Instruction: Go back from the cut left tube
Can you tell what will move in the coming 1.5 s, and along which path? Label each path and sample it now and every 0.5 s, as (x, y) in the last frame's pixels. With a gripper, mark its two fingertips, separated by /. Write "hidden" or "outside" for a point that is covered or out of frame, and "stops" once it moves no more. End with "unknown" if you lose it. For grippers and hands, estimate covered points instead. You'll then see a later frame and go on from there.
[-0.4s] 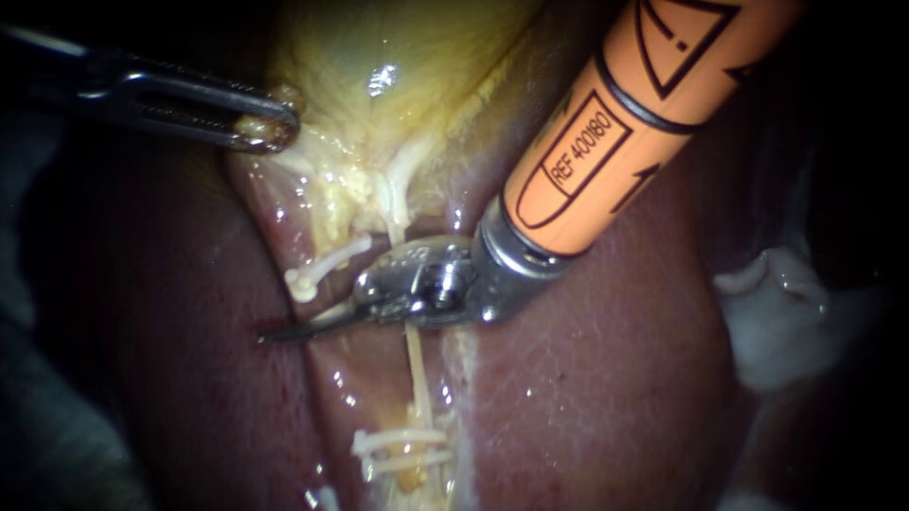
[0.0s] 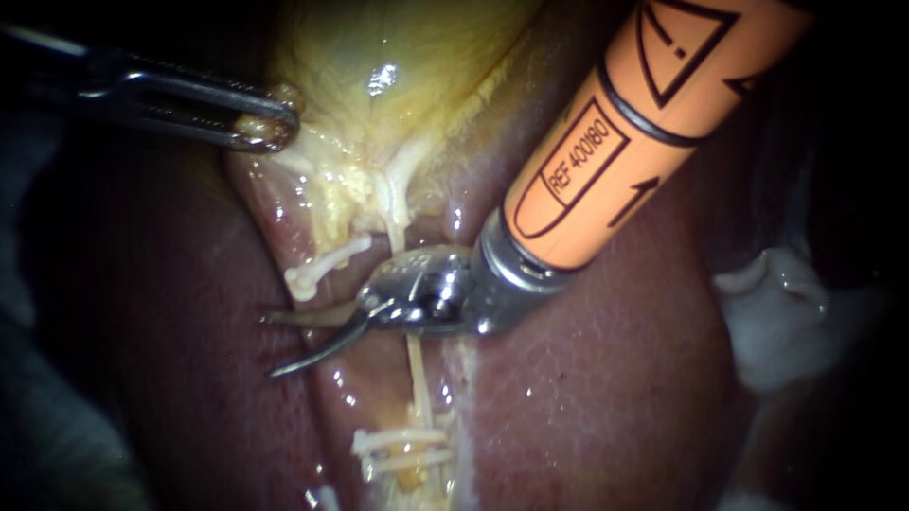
yellow-green gallbladder: (393, 88) (393, 88) (393, 88) (418, 97)
left gripper: (297, 128)/(295, 102) (297, 128)/(295, 102) (297, 128)/(295, 102) (350, 151)/(352, 125)
right gripper: (260, 319)/(268, 376) (399, 302)/(413, 383) (544, 253)/(552, 349) (553, 253)/(563, 349)

